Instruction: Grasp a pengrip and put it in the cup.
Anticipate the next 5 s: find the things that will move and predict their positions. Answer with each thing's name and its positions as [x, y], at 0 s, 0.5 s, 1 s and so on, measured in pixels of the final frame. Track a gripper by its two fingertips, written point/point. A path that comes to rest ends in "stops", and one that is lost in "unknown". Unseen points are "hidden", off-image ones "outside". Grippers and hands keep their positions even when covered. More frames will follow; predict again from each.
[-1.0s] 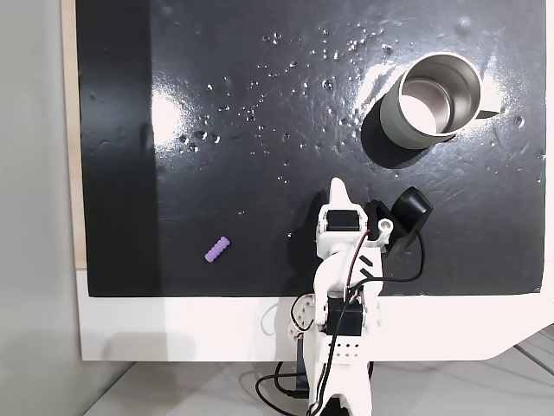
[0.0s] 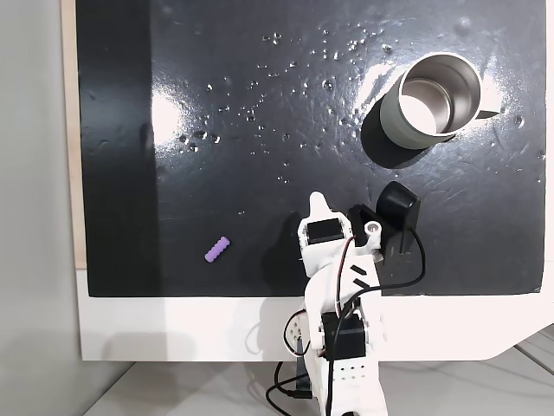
purple pen grip: [217, 250] hidden hidden hidden hidden hidden hidden hidden hidden hidden [403, 130]
gripper: [320, 194]/[320, 194] [270, 197]/[268, 184] [227, 228]/[218, 201] [228, 237]/[217, 215] [223, 255]/[209, 236] [229, 257]/[217, 243] [226, 256]/[214, 243] [222, 254]/[220, 253] [225, 235]/[224, 234] [310, 186]/[310, 185] [381, 135]/[381, 134]

